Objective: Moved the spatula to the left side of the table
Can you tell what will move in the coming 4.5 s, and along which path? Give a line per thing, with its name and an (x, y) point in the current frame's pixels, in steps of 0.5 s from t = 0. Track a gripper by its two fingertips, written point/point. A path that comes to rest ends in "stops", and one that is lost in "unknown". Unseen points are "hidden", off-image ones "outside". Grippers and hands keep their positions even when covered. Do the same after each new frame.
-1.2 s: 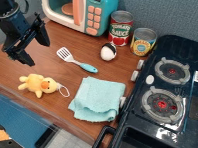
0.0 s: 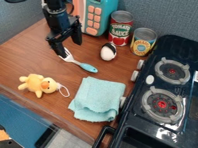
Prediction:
white spatula with blue handle: (77, 61) (77, 61) (77, 61) (71, 56) (62, 47) (26, 27) (20, 29) (24, 38) (17, 46) (9, 52)
black robot gripper: (64, 57)/(79, 44) (74, 66)/(88, 55) (81, 72)/(93, 64) (77, 66)/(87, 60) (69, 57)/(76, 53) (32, 39)/(40, 35) (20, 40)/(29, 38) (15, 47)/(25, 48) (7, 54)/(15, 57) (0, 60)/(6, 63)

